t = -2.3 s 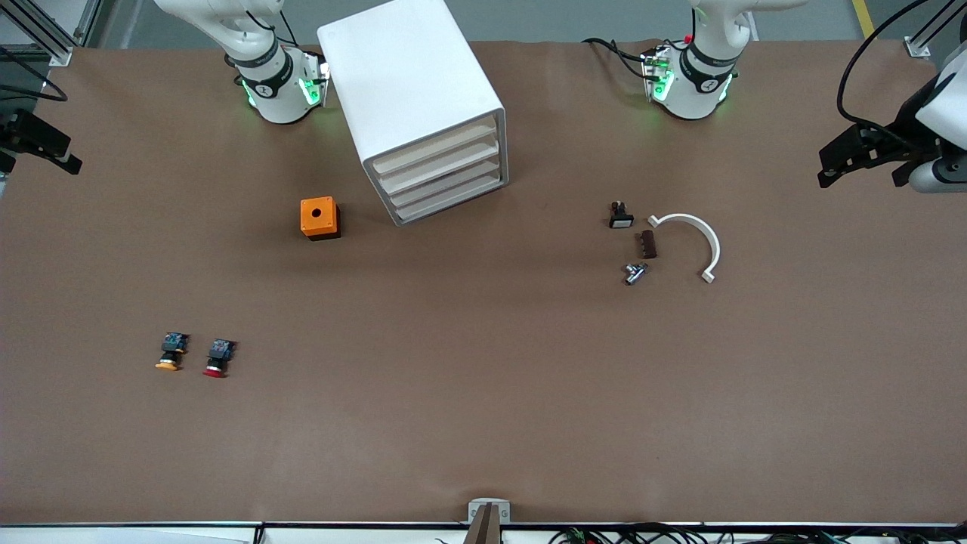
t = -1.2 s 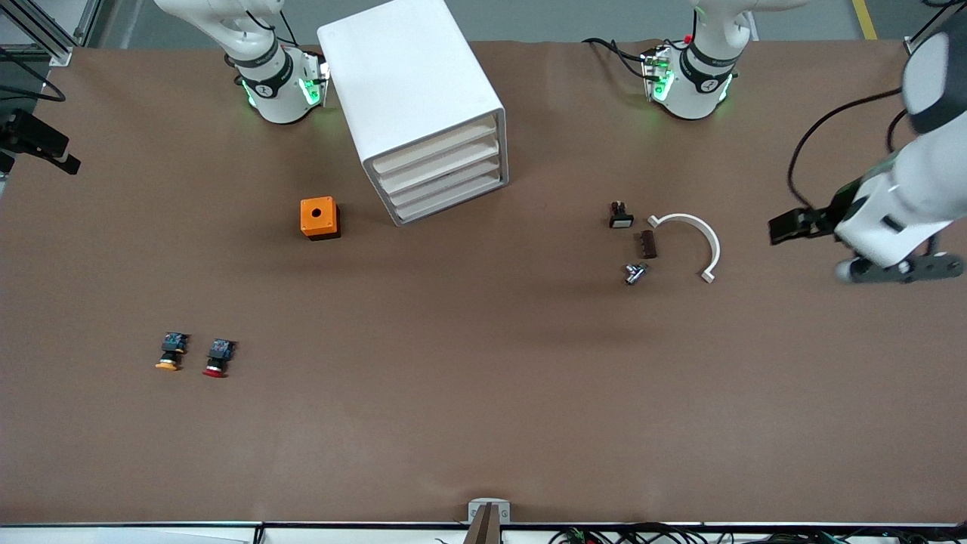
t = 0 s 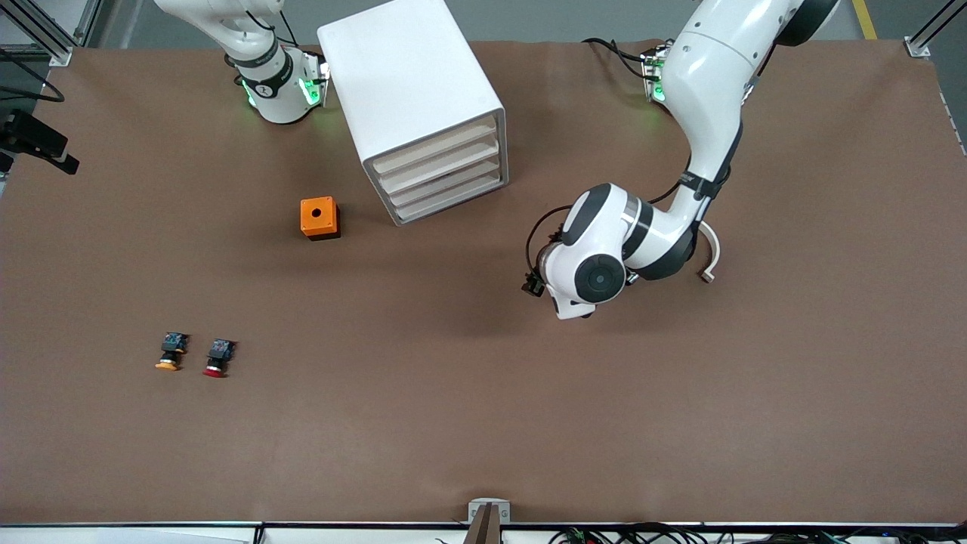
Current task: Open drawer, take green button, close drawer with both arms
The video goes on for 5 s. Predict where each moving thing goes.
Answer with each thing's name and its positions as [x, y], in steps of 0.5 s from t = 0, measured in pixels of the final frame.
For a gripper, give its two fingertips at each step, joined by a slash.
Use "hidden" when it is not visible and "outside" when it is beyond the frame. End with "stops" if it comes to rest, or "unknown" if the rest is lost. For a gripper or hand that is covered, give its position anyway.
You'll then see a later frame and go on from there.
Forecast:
green push button: hidden hidden hidden hidden hidden hidden [453, 209] [463, 232] [464, 243] stops
white drawer: [432, 160] [432, 160] [432, 160] [432, 160] [432, 160] [435, 166] [445, 185] [456, 208] [459, 218] stops
robot's left gripper: [528, 274]/[549, 238] [491, 254]/[498, 215] [473, 229]/[467, 195] [460, 206]/[452, 181] [455, 190]/[449, 172] [452, 183]/[450, 178] [473, 225]/[471, 220] [483, 246]/[481, 241] [485, 268]/[481, 249] [510, 301]/[503, 264] [563, 329]/[560, 285]
robot's right gripper: [13, 167]/[75, 169] [13, 167]/[75, 169] [13, 167]/[75, 169] [13, 167]/[75, 169] [7, 166]/[70, 168] [17, 180]/[77, 184] [56, 241]/[111, 241] [115, 242]/[167, 253] [230, 225]/[275, 250] [343, 219]/[379, 247] [410, 224]/[439, 254]

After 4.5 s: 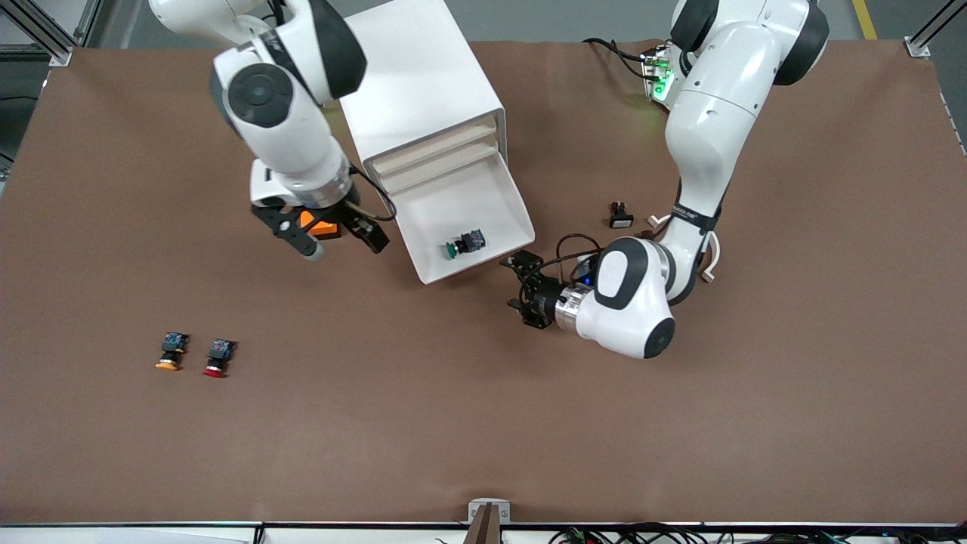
green push button: [464, 243] [464, 243] [464, 243] [464, 243] [464, 243] [466, 244] [469, 245] [447, 253] [346, 299] [266, 340] [250, 354]
white drawer: [459, 218] [459, 218] [459, 218] [459, 218] [459, 218] [459, 218] [459, 218] [459, 218] [458, 213] [446, 189] [437, 171]
robot's left gripper: [510, 301]/[503, 264] [562, 328]/[559, 285] [592, 325]/[601, 281] [585, 320]/[614, 285] [562, 316]/[599, 291] [529, 314]/[566, 292] [517, 305]/[553, 286] [492, 293]/[528, 275] [474, 276]/[509, 258] [453, 250]/[486, 231] [433, 221]/[466, 201]
robot's right gripper: [343, 219]/[379, 247] [410, 224]/[438, 254] [438, 227]/[463, 257] [449, 229]/[471, 260] [454, 227]/[475, 256] [462, 229]/[480, 255] [473, 238]/[482, 252] [446, 243]/[459, 256] [339, 283]/[357, 293] [245, 337]/[263, 341] [252, 346]/[269, 349]

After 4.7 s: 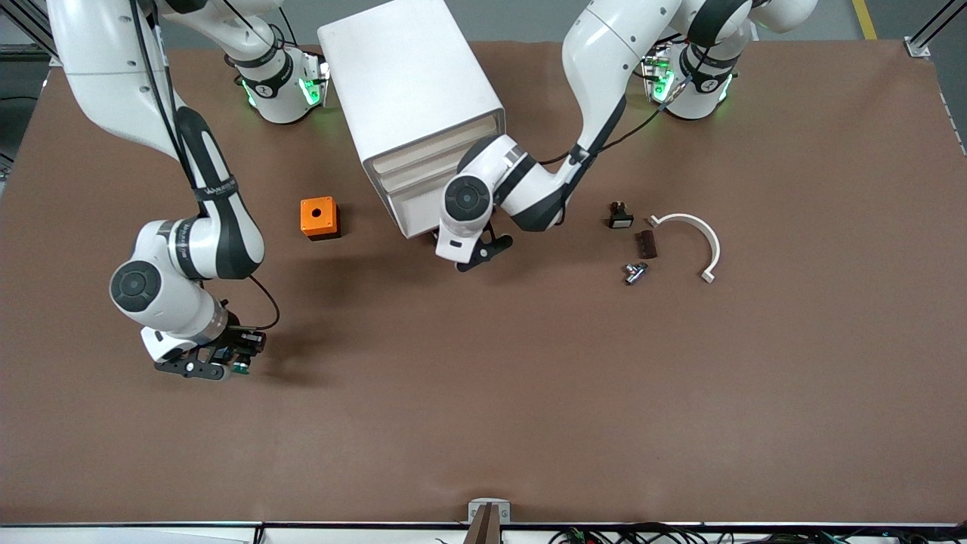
green push button: [245, 354] [253, 354] [262, 355] stops
robot's left gripper: [443, 235]/[476, 217] [428, 214]/[460, 195] [431, 230]/[463, 210] [507, 316]/[540, 288] [662, 336]/[701, 303] [775, 272]/[831, 250] [824, 205]/[888, 198] [803, 162]/[869, 159] [807, 150]/[873, 151] stops
robot's right gripper: [240, 345]/[258, 348] [257, 346]/[274, 349] [263, 346]/[280, 348] [262, 347]/[279, 349] [260, 347]/[277, 350] [250, 348]/[281, 353] [233, 342]/[274, 348] [166, 312]/[214, 313] [87, 273]/[140, 273] [46, 261]/[106, 260] [42, 266]/[103, 263]

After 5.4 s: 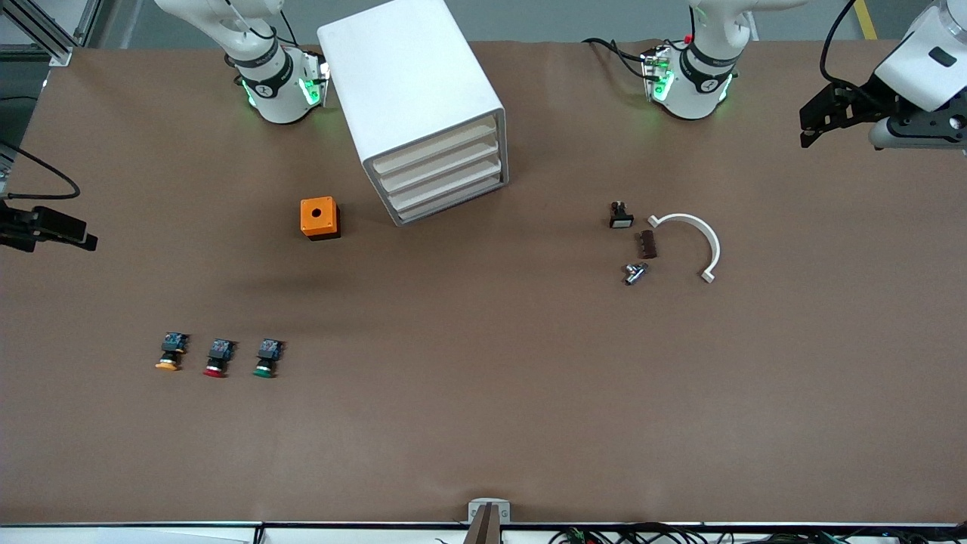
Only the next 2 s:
robot's right gripper: [36, 246]/[94, 245] [22, 228]/[80, 228] [7, 216]/[67, 215] [7, 192]/[70, 190] [9, 191]/[72, 189]

